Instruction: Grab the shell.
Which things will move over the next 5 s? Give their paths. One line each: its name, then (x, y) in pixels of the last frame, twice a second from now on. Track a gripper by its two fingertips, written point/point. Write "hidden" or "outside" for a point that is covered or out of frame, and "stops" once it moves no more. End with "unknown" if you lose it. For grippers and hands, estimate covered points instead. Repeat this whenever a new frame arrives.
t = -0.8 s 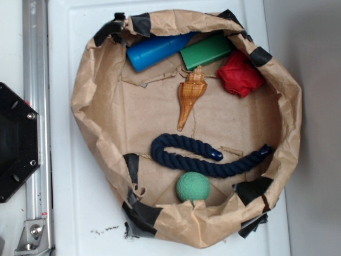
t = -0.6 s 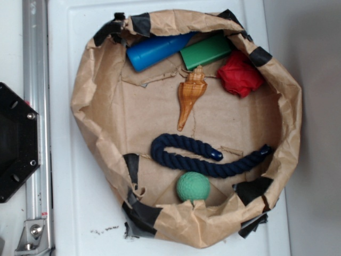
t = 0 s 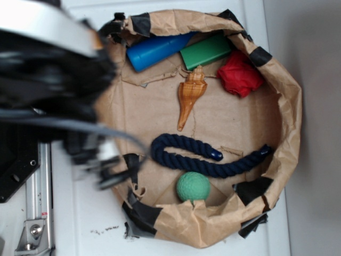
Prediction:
black robot gripper: (72, 109)/(99, 152) (152, 94)/(183, 131) (160, 85)/(196, 117) (163, 82)/(193, 110) (165, 90)/(194, 118) (172, 93)/(194, 115) (184, 95)/(198, 111) (185, 93)/(189, 114) (177, 81)/(176, 118) (170, 80)/(184, 123) (172, 84)/(198, 121)

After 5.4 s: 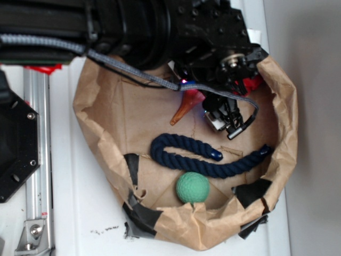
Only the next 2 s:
orange spiral seashell: (193, 95) (194, 95) (196, 93) (186, 92) (176, 91)
black robot gripper: (183, 82)/(209, 114) (180, 78)/(204, 108) (190, 79)/(208, 101) (187, 80)/(198, 104) (184, 80)/(188, 107)

